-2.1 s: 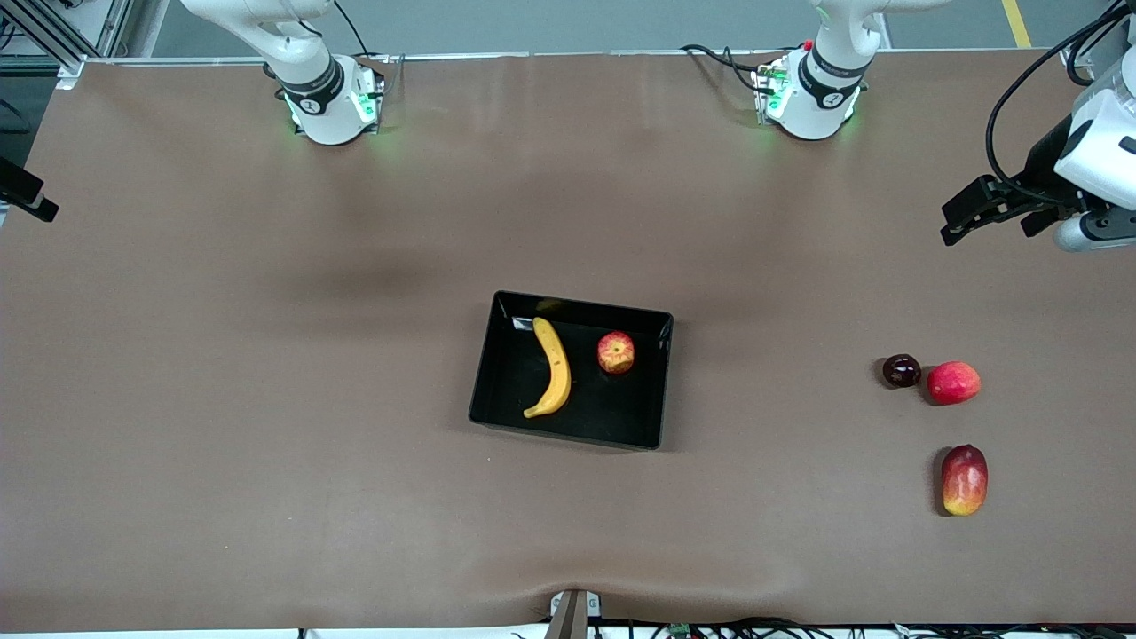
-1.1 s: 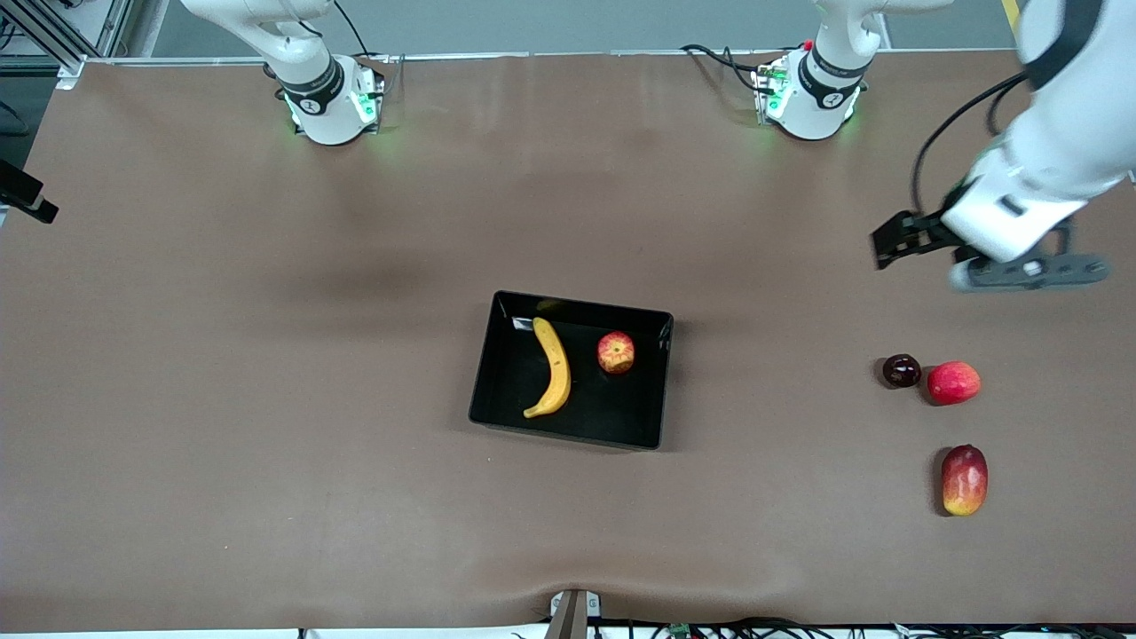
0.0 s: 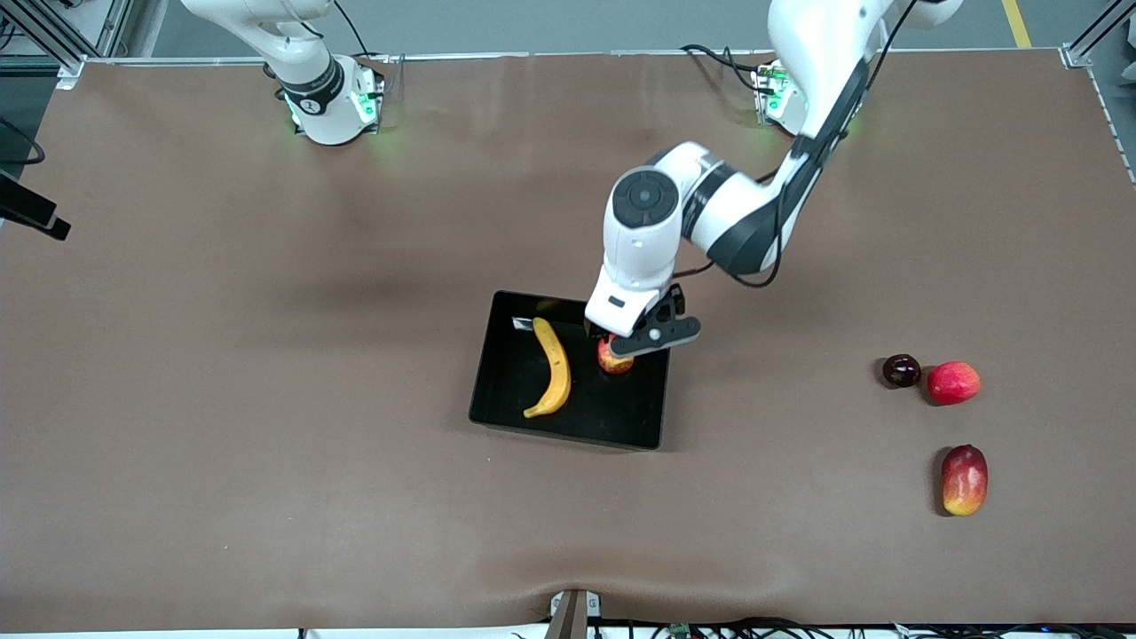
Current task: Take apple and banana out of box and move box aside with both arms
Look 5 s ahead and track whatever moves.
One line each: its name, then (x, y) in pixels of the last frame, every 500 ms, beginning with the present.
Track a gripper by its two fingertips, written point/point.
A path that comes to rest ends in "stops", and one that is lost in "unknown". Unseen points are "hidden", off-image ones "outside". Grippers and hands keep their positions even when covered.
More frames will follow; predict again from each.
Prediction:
red-yellow apple: (616, 351) (616, 351) (616, 352) (616, 358) (665, 385) (745, 409) (844, 422) (873, 421) (869, 423) (867, 435) (869, 435)
robot's left gripper: (606, 336)/(657, 323) (592, 354)/(638, 343) (595, 355)/(632, 345) (592, 361)/(626, 352) (645, 385)/(683, 371) (722, 408)/(761, 394) (826, 422)/(866, 411) (851, 420)/(890, 411) (854, 424)/(889, 415) (851, 438)/(884, 428) (868, 454)/(915, 439)
robot's right gripper: outside/(64, 232) outside/(64, 235) outside/(63, 235) outside/(64, 238) (3, 230)/(77, 239) (13, 238)/(86, 246) stops

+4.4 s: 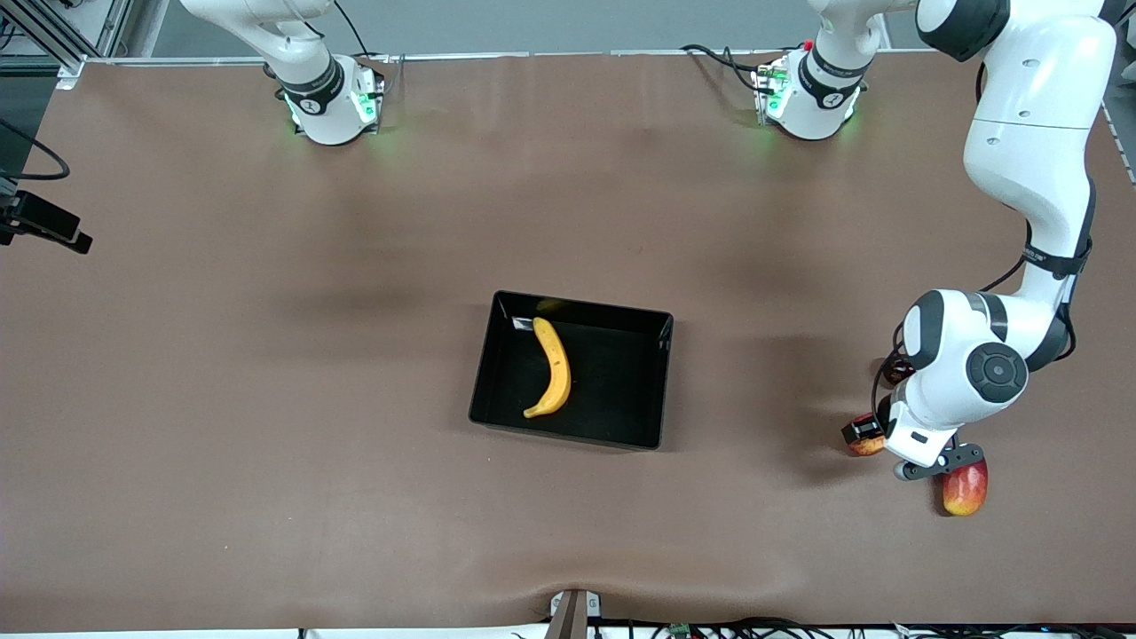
yellow banana: (554, 369) (554, 369) (554, 369) (554, 369) (554, 369) (554, 369) (554, 369) (557, 369) (563, 380) (622, 416) (729, 448)
robot's left gripper: (851, 438)/(883, 428) (865, 452)/(911, 437) (820, 422)/(873, 408) (658, 372)/(709, 358) (576, 368)/(626, 360) (540, 364)/(588, 361) (542, 365)/(588, 367) (555, 371)/(575, 372) (560, 387)/(579, 387) (606, 416)/(627, 415) (719, 454)/(740, 453)
robot's right gripper: (13, 238)/(86, 246) (13, 238)/(85, 246) (17, 242)/(89, 250) (21, 244)/(92, 253) (26, 248)/(97, 256) (32, 253)/(102, 261) (43, 257)/(111, 266) (60, 267)/(127, 275) (99, 281)/(158, 286) (161, 299)/(215, 301) (258, 309)/(311, 311)

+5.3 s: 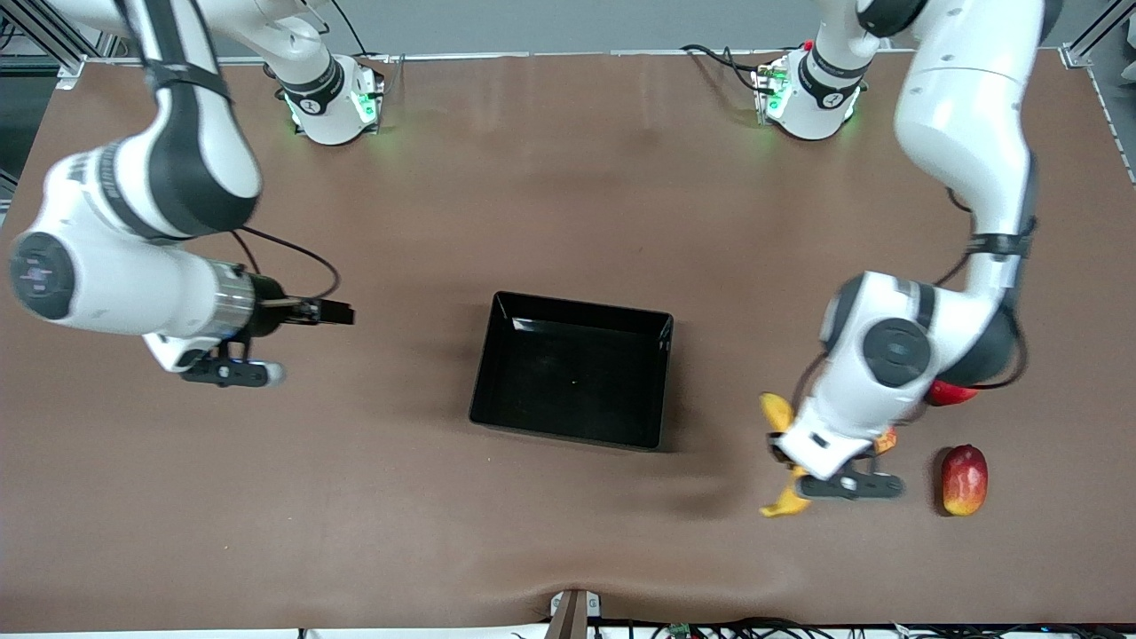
yellow banana: (792, 458) (911, 456) stops
black rectangular box: (572, 369) (572, 369) (573, 369) (574, 369) (562, 370) (487, 369) (363, 363) (266, 355) (241, 353) (250, 349) (252, 348)
robot's left gripper: (792, 465)/(813, 465) (909, 466)/(931, 472) (921, 465)/(941, 472) (909, 466)/(928, 474) (910, 468)/(944, 482) (946, 458)/(1011, 478) (964, 386)/(1036, 391) (988, 335)/(1068, 331) (1008, 295)/(1093, 289) (984, 260)/(1068, 254) (975, 238)/(1054, 232)
robot's right gripper: (300, 315)/(353, 317) (403, 317)/(455, 324) (464, 336)/(507, 341) (486, 353)/(501, 355) (485, 356)/(488, 357) (406, 345)/(409, 346) (250, 350)/(253, 350) (168, 345)/(171, 345) (153, 352)/(155, 352) (170, 345)/(177, 345) (140, 340)/(178, 337)

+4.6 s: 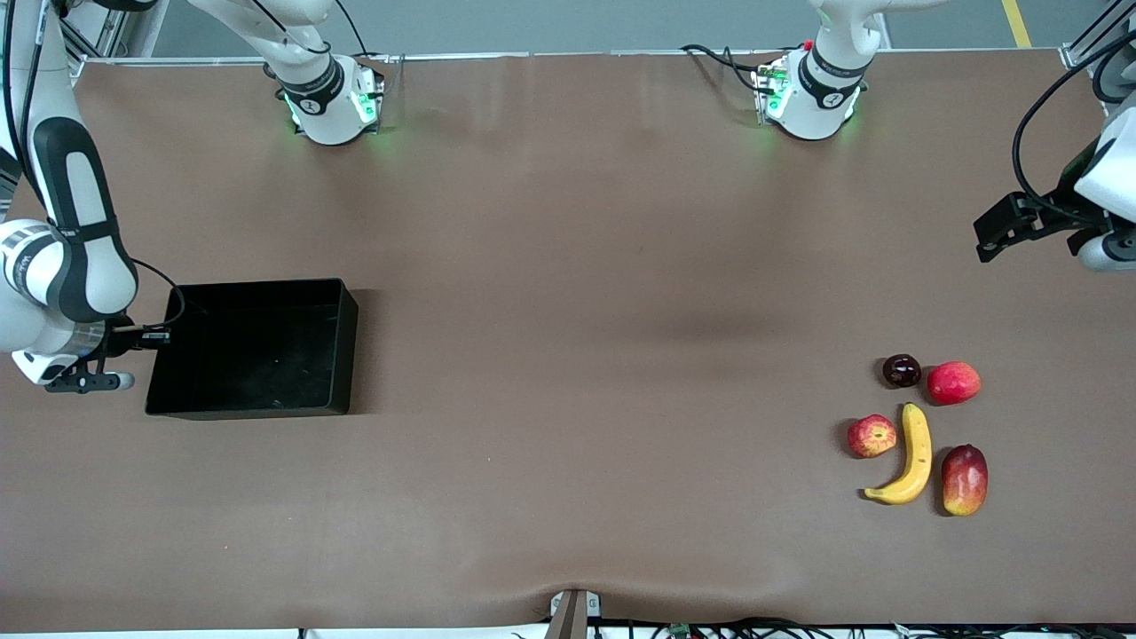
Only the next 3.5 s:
robot's left gripper: (983, 257)/(1066, 251) (972, 236)/(1051, 230) (965, 235)/(1042, 230) (947, 257)/(1020, 254) (948, 257)/(1022, 254) (952, 257)/(1026, 253) (958, 256)/(1033, 252) (971, 257)/(1046, 252)
robot's right gripper: (168, 345)/(179, 344) (131, 343)/(174, 338) (45, 361)/(102, 351) (66, 369)/(132, 356) (74, 289)/(146, 290) (2, 185)/(81, 189) outside/(67, 184) outside/(72, 191)

